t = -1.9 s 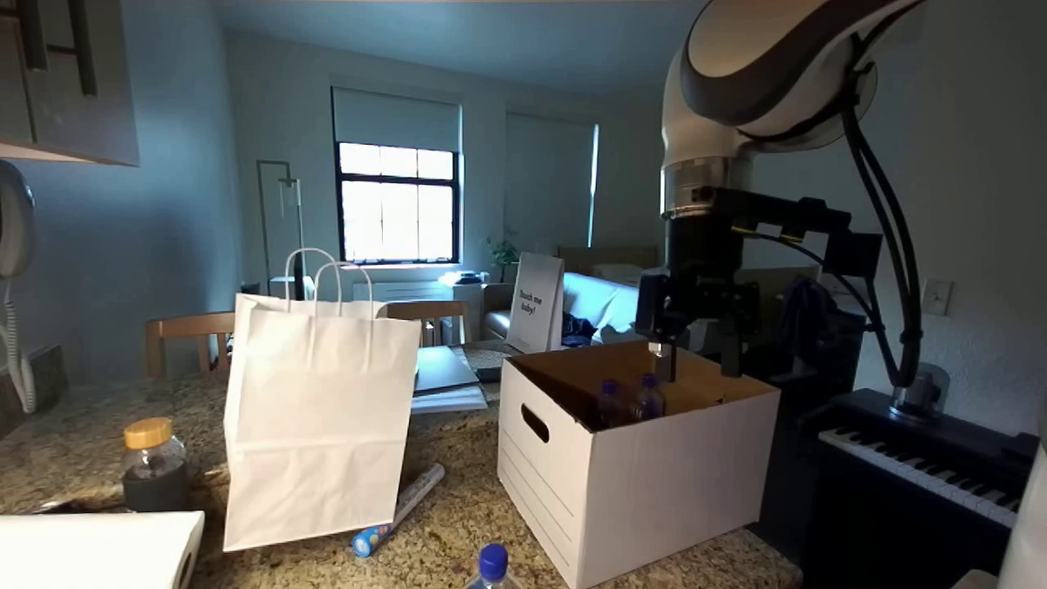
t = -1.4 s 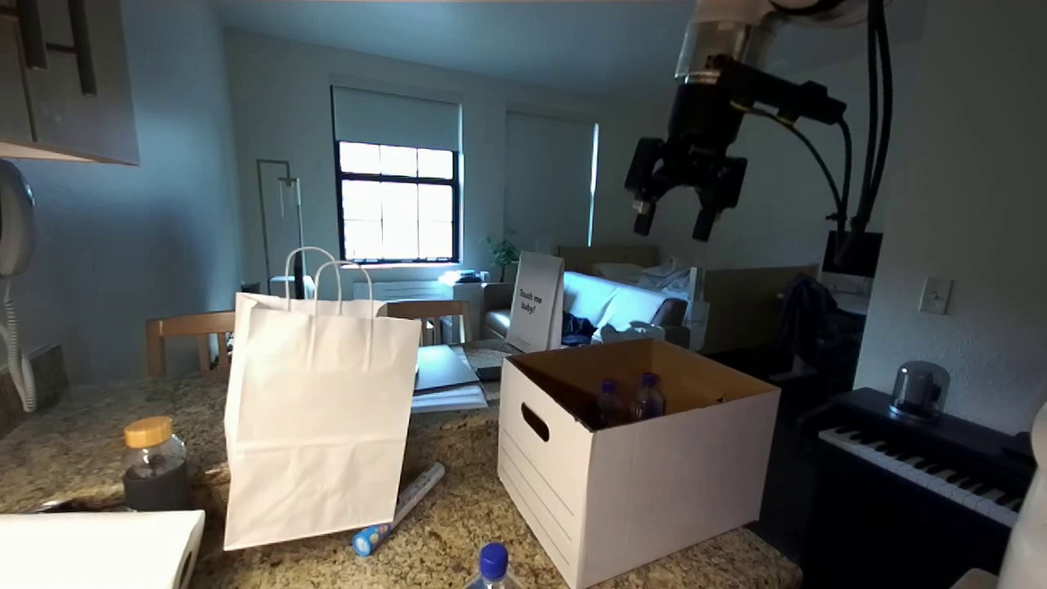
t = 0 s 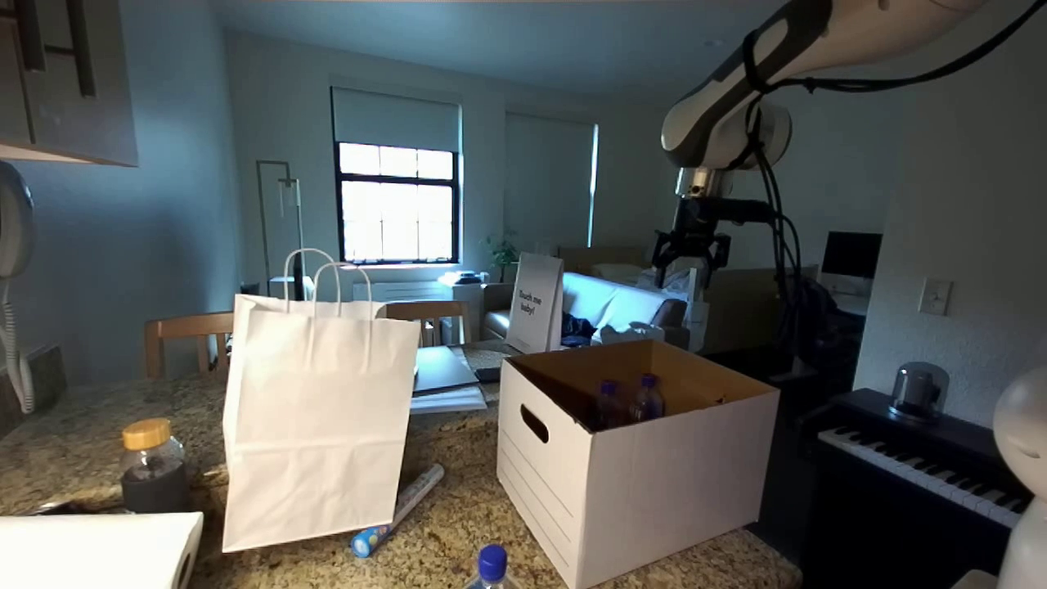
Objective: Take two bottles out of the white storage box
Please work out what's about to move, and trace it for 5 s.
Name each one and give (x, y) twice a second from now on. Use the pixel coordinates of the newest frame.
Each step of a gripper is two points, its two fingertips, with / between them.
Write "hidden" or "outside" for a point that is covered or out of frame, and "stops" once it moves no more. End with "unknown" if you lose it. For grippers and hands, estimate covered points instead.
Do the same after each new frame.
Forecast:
clear water bottle with blue cap: (610, 419) (610, 419) (610, 419) (610, 419) (607, 418) (603, 417) (599, 416) (609, 393) (616, 351) (609, 286) (566, 263)
gripper: (703, 286)/(661, 286) (649, 367)/(612, 377) (652, 386)/(623, 404) (621, 371)/(592, 385) (620, 373)/(589, 383) (618, 383)/(590, 391) (604, 390)/(590, 393) (605, 383)/(593, 385) (626, 318)/(613, 319) (624, 241)/(609, 240) (580, 199)/(562, 199)

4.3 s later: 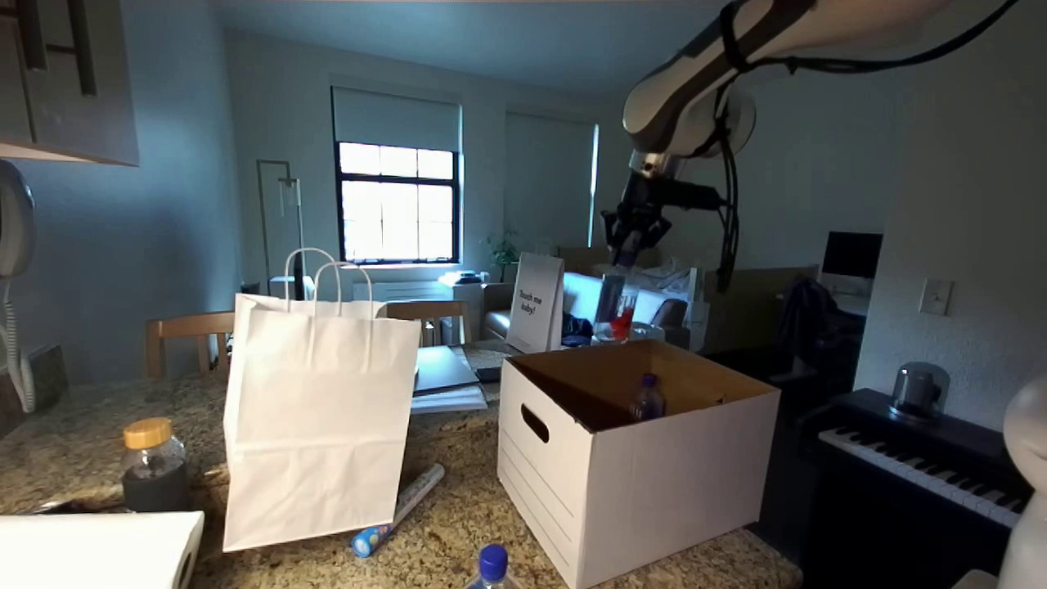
clear water bottle with blue cap: (617, 304) (587, 261) (509, 306) (411, 443) (403, 514) (395, 571) (384, 572) (372, 574) stops
gripper: (628, 265)/(613, 264) (601, 207)/(584, 207) (519, 212)/(497, 217) (372, 366)/(338, 389) (381, 472)/(354, 492) (394, 554)/(369, 572) (373, 546)/(328, 574) (330, 511)/(230, 563) (421, 341)/(330, 377) (558, 184)/(476, 200) (674, 124)/(610, 127)

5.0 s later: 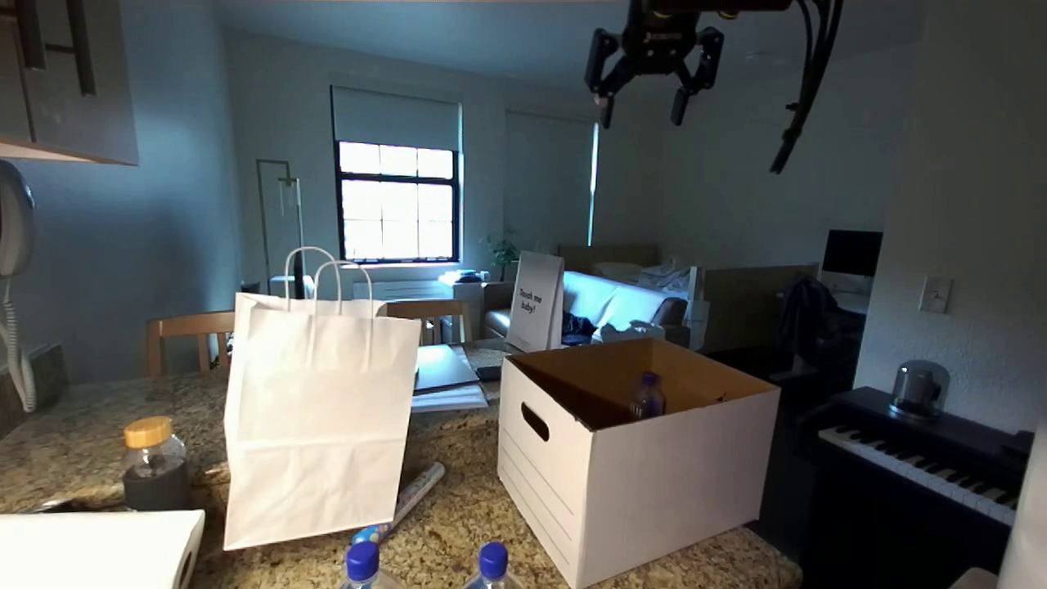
gripper: (674, 124)/(610, 127) (704, 194)/(655, 199) (672, 250)/(632, 257) (653, 287)/(617, 294) (651, 320)/(616, 326) (639, 350)/(604, 356) (641, 351)/(606, 356) (654, 350)/(618, 352) (664, 365)/(628, 368) (662, 375)/(629, 385) (662, 376)/(632, 391)

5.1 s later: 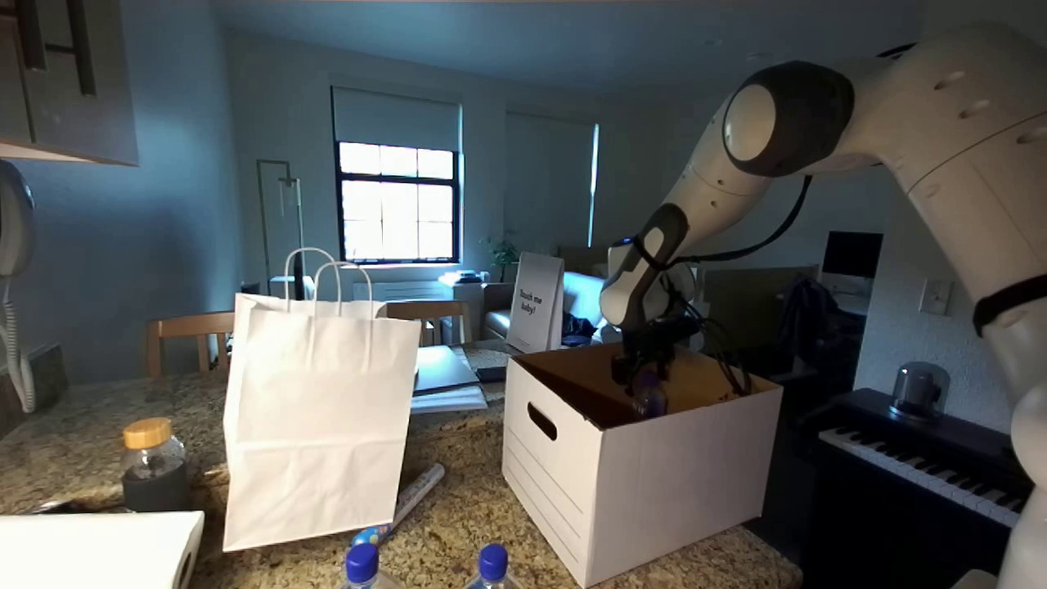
clear water bottle with blue cap: (649, 409) (647, 412) (645, 413) (644, 398) (641, 337) (629, 272) (597, 272) (526, 360) (428, 456) (320, 494) (269, 522)
gripper: (662, 379)/(631, 394) (651, 388)/(627, 399) (645, 386)/(634, 391) (647, 374)/(635, 379) (650, 310)/(637, 313) (644, 231)/(629, 234) (613, 201)/(599, 206) (551, 283)/(538, 295) (458, 390)/(437, 402) (362, 389)/(331, 404) (321, 449)/(291, 478)

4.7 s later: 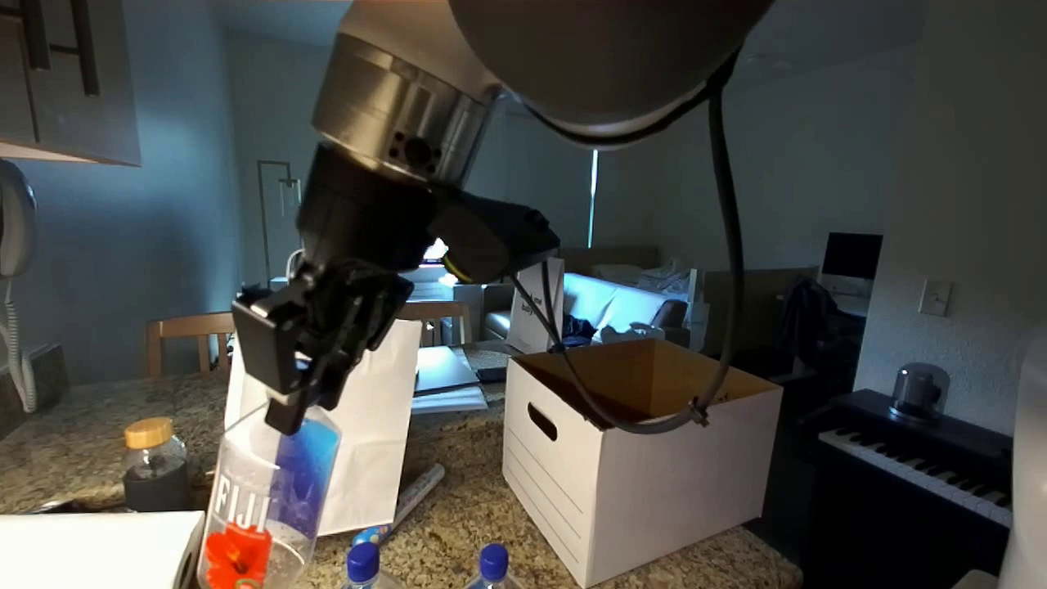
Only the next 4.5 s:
clear water bottle with blue cap: (267, 502) (270, 539) (274, 576) hidden hidden hidden hidden hidden hidden hidden
gripper: (321, 402)/(286, 422) (308, 504)/(280, 539) (301, 580)/outside outside outside (260, 523)/outside (329, 335)/(240, 363) (510, 247)/(451, 254) (640, 266)/(592, 270) (660, 284)/(613, 289)

